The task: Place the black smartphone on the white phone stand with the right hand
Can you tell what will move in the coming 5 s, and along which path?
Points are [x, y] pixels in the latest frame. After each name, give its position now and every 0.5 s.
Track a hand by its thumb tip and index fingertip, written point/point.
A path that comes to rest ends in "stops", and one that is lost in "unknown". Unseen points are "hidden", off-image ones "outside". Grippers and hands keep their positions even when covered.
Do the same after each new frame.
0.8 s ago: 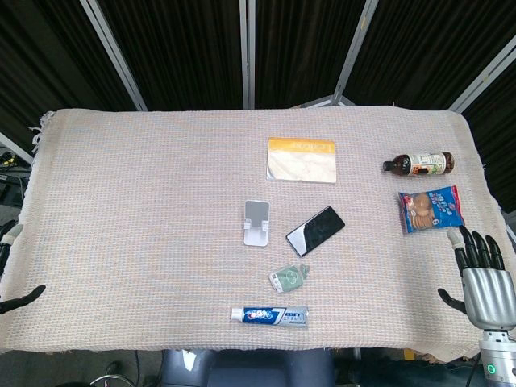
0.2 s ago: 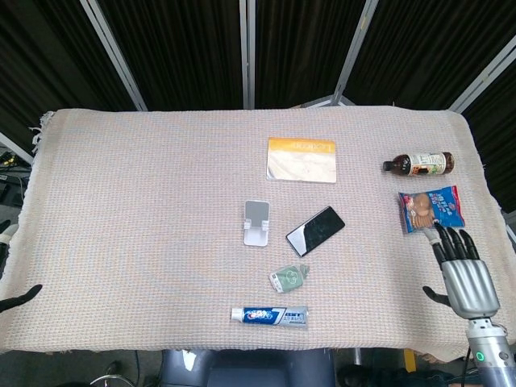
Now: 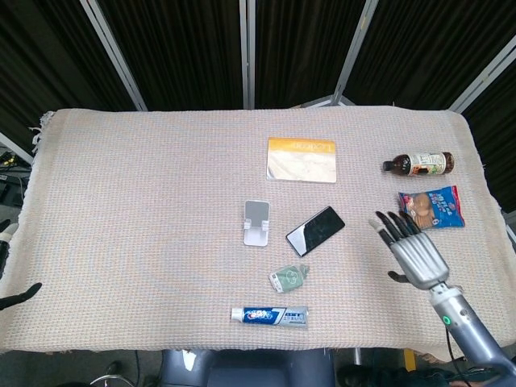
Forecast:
black smartphone: [315, 231] [315, 231] [315, 231] [317, 232] [325, 214] [313, 191] [285, 190] [263, 205] [263, 206] [258, 205] [257, 204]
left robot hand: [40, 284]/[17, 224] [34, 278]/[9, 220] [33, 277]/[10, 219] [34, 277]/[10, 219] [33, 277]/[9, 219] [31, 276]/[4, 219] [28, 276]/[0, 219] [27, 276]/[1, 219] stops
right robot hand: [389, 273]/[371, 221] [331, 249]/[300, 214] [326, 247]/[294, 221] [325, 243]/[298, 224] [331, 228]/[306, 213] [324, 203]/[290, 198] [300, 195]/[262, 199] [281, 204]/[244, 209] [280, 204]/[244, 211] [276, 206]/[236, 220] [277, 206]/[233, 222]

